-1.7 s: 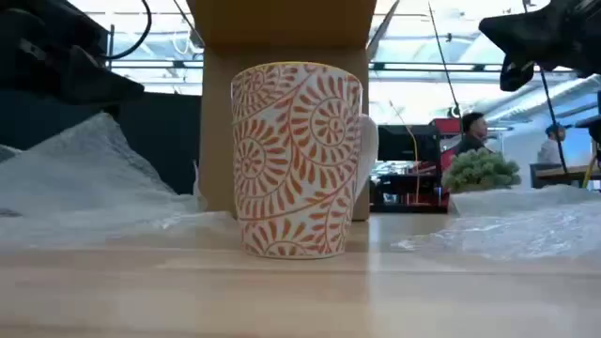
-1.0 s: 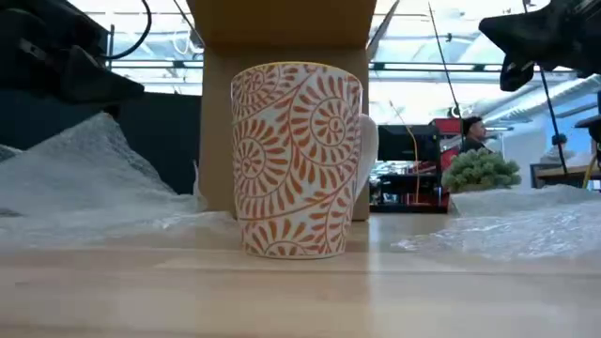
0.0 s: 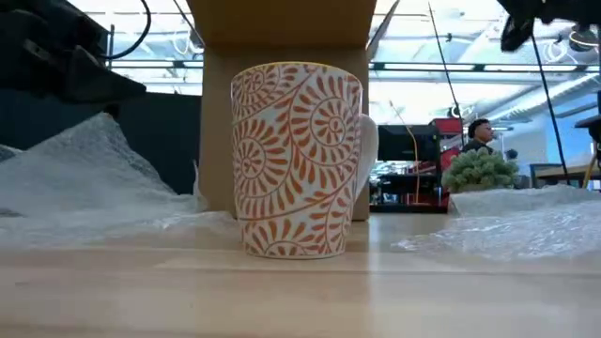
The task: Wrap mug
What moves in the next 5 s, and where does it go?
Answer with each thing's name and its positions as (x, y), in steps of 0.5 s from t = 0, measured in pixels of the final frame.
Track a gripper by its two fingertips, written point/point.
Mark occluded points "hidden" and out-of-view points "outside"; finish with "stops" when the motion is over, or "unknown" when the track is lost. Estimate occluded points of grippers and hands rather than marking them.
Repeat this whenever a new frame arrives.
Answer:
clear bubble wrap sheet: (521, 223) (521, 223) (521, 223) (521, 223) (521, 223) (521, 223) (521, 223) (520, 224) (521, 205) (517, 176) (493, 167)
left gripper: (146, 90)/(143, 87) (146, 84)/(144, 81) (147, 78)/(144, 75) (147, 77)/(145, 74) (147, 77)/(145, 74) (147, 77)/(145, 74) (149, 77)/(146, 74) stops
right gripper: outside outside outside outside outside (494, 49)/(491, 35) (559, 133)/(561, 122) (583, 193)/(595, 191) (555, 160)/(565, 158) (511, 81)/(517, 79) (470, 38)/(478, 37)

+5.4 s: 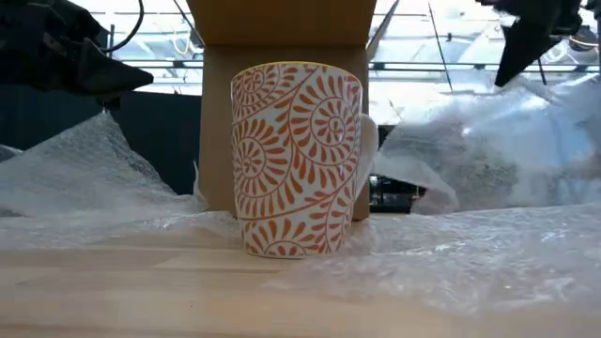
clear bubble wrap sheet: (484, 205) (482, 222) (487, 219) (485, 222) (473, 232) (473, 238) (493, 233) (513, 229) (521, 227) stops
left gripper: (152, 80)/(149, 77) (153, 67)/(150, 64) stops
right gripper: (497, 85)/(502, 84) (530, 120)/(537, 118) (512, 81)/(508, 72) (502, 168)/(497, 160) (456, 204)/(448, 197) (423, 212)/(411, 205) outside outside outside outside (340, 158)/(355, 150)

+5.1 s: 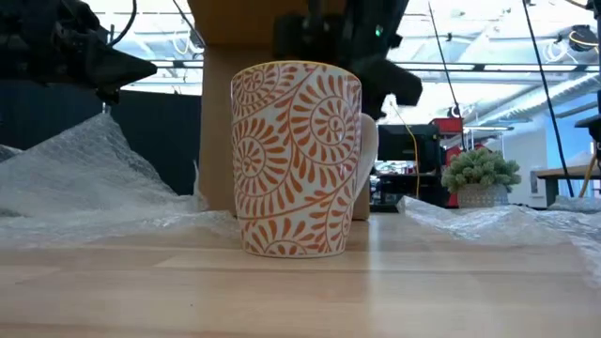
red and white lattice mug: hidden hidden (389, 80) (537, 99) (553, 136) (569, 173) stops
left gripper: (156, 69)/(153, 67) (156, 69)/(153, 67) (156, 69)/(153, 67) (156, 69)/(153, 67) (156, 69)/(153, 67) (156, 69)/(153, 67) (156, 69)/(153, 67) (156, 69)/(153, 67) (156, 69)/(153, 67) (156, 70)/(153, 68) (155, 83)/(152, 81)
right gripper: (340, 158)/(355, 150) (340, 161)/(347, 156) (400, 73)/(398, 62) (548, 85)/(539, 75) (571, 132)/(560, 122) (593, 178)/(580, 169) outside outside outside outside outside

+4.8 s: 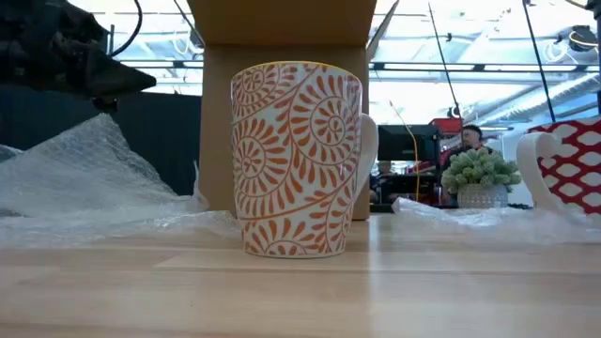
clear bubble wrap sheet: (516, 223) (517, 221) (531, 155) (522, 134) (519, 150) (515, 166) (514, 173) stops
left gripper: (155, 83)/(152, 80) (155, 84)/(152, 82) (155, 84)/(152, 81) (155, 83)/(152, 80) (154, 76)/(151, 73) (153, 69)/(151, 67) (154, 59)/(152, 56) (164, 42)/(161, 39) (194, 28)/(191, 25) (201, 13)/(189, 10) (196, 11)/(179, 9)
right gripper: outside outside outside (565, 51)/(561, 45) (547, 83)/(547, 78) (529, 116)/(533, 112) (529, 140)/(535, 137) (533, 144)/(541, 140) (529, 121)/(534, 116) (556, 131)/(545, 124) (575, 160)/(553, 152)

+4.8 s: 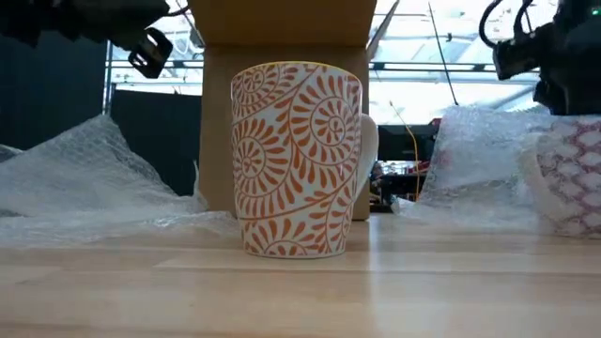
clear bubble wrap sheet: (514, 173) (511, 175) (509, 173) (509, 172) (509, 172) (509, 172) (509, 172) (509, 172) (506, 171) (496, 160) (488, 145)
red and white lattice mug: (569, 175) (566, 176) (566, 176) (567, 176) (568, 176) (568, 176) (568, 176) (568, 176) (568, 176) (556, 155) (545, 144)
open cardboard box: (285, 109) (291, 109) (296, 115) (295, 113) stops
left gripper: (194, 5)/(172, 2) (198, 20)/(190, 19) (214, 50)/(206, 42) (217, 33)/(205, 29) (219, 17)/(204, 17) (222, 1)/(204, 4) outside outside (194, 57)/(191, 54) (198, 45)/(195, 41) (205, 27)/(202, 23)
right gripper: (577, 154)/(554, 146) (574, 170)/(552, 161) (569, 172)/(558, 165) (569, 172)/(558, 165) (569, 172)/(558, 165) (569, 172)/(558, 165) (569, 172)/(558, 165) (569, 172)/(558, 165) (568, 171)/(557, 164) (556, 142)/(546, 135) (532, 115)/(521, 110)

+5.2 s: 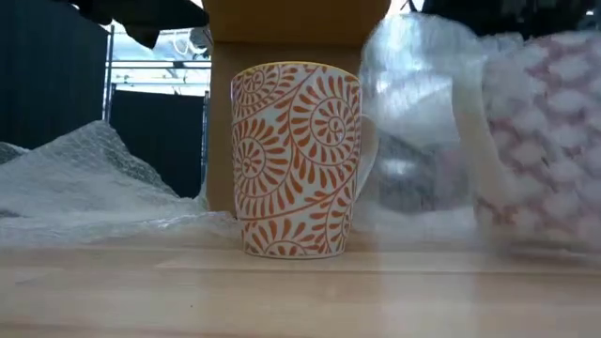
clear bubble wrap sheet: (485, 139) (477, 147) (475, 135) (478, 144) (482, 153) stops
red and white lattice mug: (540, 140) (527, 155) (527, 157) (527, 157) (531, 157) (532, 158) (532, 158) (533, 158) (535, 157) stops
left gripper: (208, 20)/(205, 16) (244, 17)/(240, 12) outside (380, 3)/(369, 0) (441, 41)/(424, 38) (453, 45)/(446, 45) stops
right gripper: (520, 105)/(510, 100) (501, 115)/(492, 109) (521, 64)/(502, 58) (514, 98)/(493, 90) (521, 109)/(509, 102) (521, 90)/(501, 81) (545, 57)/(518, 42) (574, 60)/(553, 44) (549, 87)/(527, 77) (552, 87)/(530, 77) (574, 68)/(553, 54)

